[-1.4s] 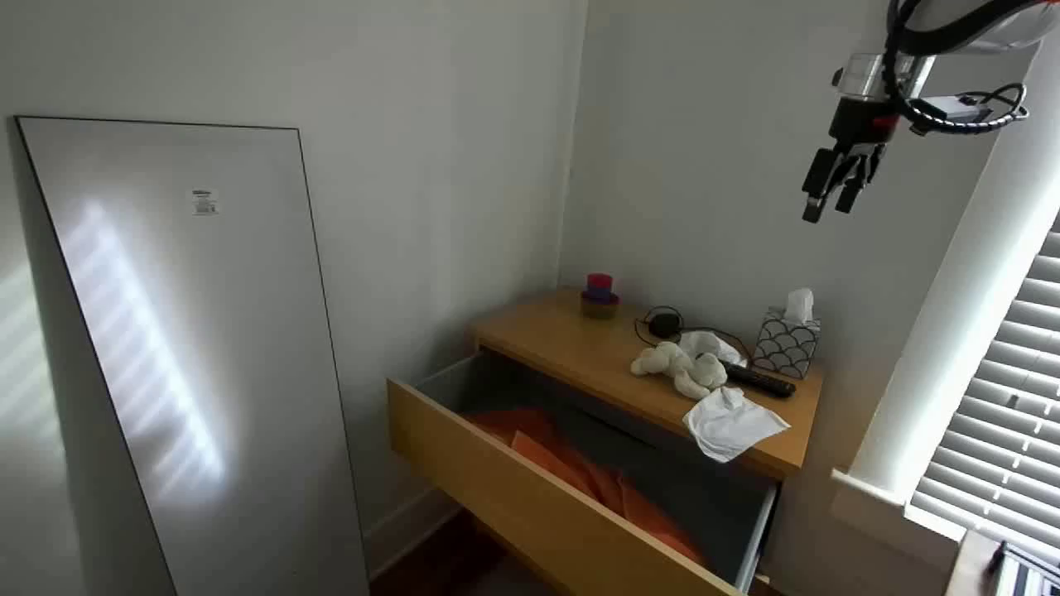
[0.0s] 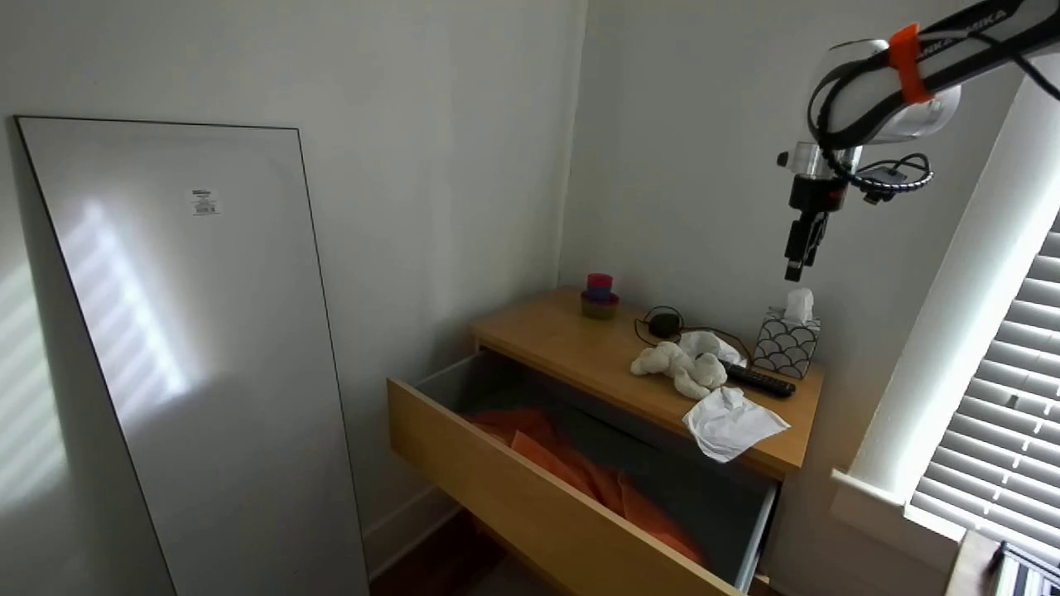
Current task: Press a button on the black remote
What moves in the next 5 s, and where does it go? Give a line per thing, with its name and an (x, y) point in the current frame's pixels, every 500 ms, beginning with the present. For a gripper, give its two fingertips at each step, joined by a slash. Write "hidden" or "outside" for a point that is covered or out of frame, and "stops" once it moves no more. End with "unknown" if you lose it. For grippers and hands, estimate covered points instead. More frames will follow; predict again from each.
gripper: (805, 265)/(793, 279) (782, 294)/(774, 304) (773, 324)/(771, 326) (767, 336)/(767, 336) (761, 343)/(761, 343) (755, 354)/(755, 354) (747, 360)/(747, 360) (743, 363)/(743, 364) stops

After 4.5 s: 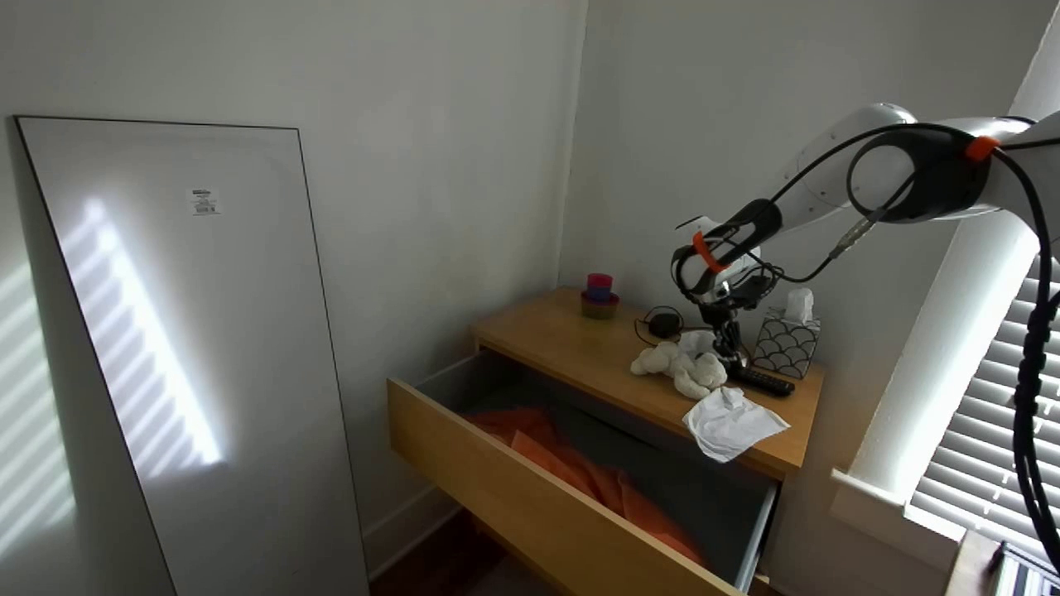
gripper: (738, 367)/(738, 367) (737, 367)/(737, 367) (738, 367)/(738, 368) (738, 367)/(738, 367) (739, 367)/(739, 367) (739, 367)/(739, 367) (739, 367)/(739, 367) (743, 366)/(742, 366) (755, 351)/(755, 351) (764, 334)/(764, 334) (754, 315)/(754, 315)

